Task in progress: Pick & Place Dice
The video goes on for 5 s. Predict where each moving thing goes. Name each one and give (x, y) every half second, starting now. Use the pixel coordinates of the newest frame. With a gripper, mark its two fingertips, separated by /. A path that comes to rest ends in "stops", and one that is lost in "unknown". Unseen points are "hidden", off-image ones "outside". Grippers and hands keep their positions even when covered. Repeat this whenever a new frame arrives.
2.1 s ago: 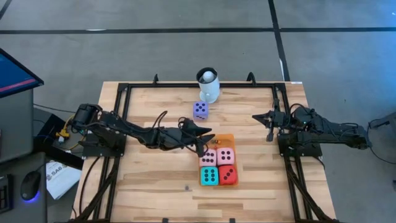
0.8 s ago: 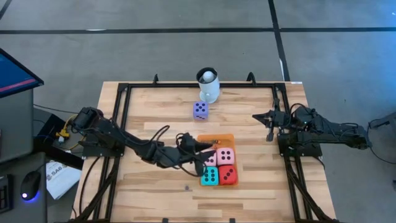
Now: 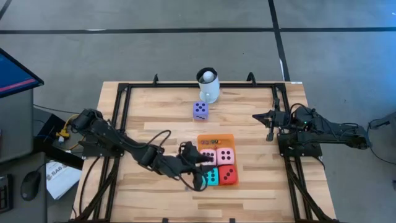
robot's left gripper: (214, 159)/(216, 165) (210, 163)/(213, 169) (187, 168)/(189, 174) (186, 170)/(188, 176) (187, 169)/(189, 175) (193, 166)/(195, 172) (192, 168)/(195, 174) (185, 180)/(188, 186) (189, 191)/(191, 197) (186, 184)/(188, 190) (181, 184)/(183, 189)

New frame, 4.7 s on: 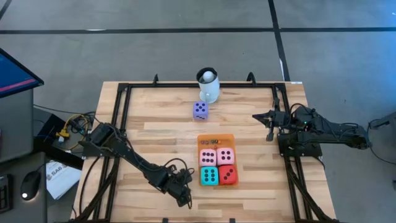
robot's left gripper: (184, 184)/(186, 190) (180, 184)/(183, 189) (179, 186)/(182, 191) (180, 186)/(182, 192) (180, 187)/(182, 191) (181, 189)/(181, 190) (185, 182)/(186, 183) (197, 150)/(198, 151) (210, 136)/(212, 137) (211, 140)/(213, 142) (211, 139)/(214, 142)

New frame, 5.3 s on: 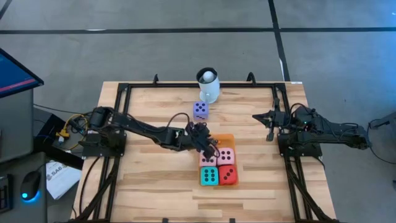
robot's left gripper: (211, 135)/(213, 138) (210, 131)/(210, 131) (216, 127)/(216, 127) (189, 105)/(189, 105) (168, 112)/(168, 112) (162, 114)/(162, 115) stops
robot's right gripper: (252, 116)/(252, 116) (252, 116)/(252, 116) (252, 116)/(252, 116) (252, 116)/(252, 116) (253, 114)/(253, 114) (253, 115)/(253, 115) (253, 115)/(253, 115) (253, 114)/(253, 114) (249, 111)/(249, 111) (229, 104)/(229, 104) (213, 99)/(213, 99)

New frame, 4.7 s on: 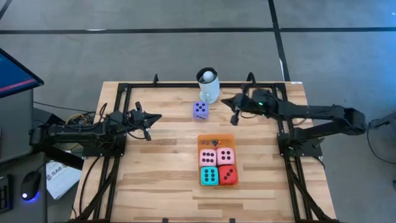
robot's right gripper: (222, 101)/(222, 101) (210, 96)/(210, 96) (204, 94)/(204, 94) (205, 95)/(205, 95) (207, 98)/(207, 98) (207, 97)/(207, 97) (207, 97)/(207, 97) (207, 97)/(207, 97) (206, 101)/(206, 97) (205, 106)/(205, 95) (205, 109)/(205, 94)

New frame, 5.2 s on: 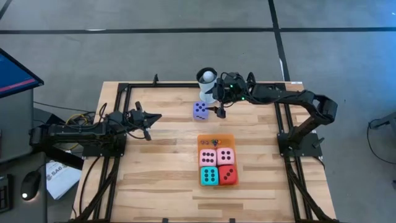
robot's right gripper: (205, 108)/(205, 94) (204, 108)/(205, 94) (204, 109)/(205, 95) (204, 110)/(204, 94) (204, 110)/(204, 94) (204, 110)/(204, 94) (205, 110)/(205, 95) (205, 110)/(205, 94) (205, 109)/(205, 94) (200, 113)/(201, 99) (198, 113)/(199, 99)

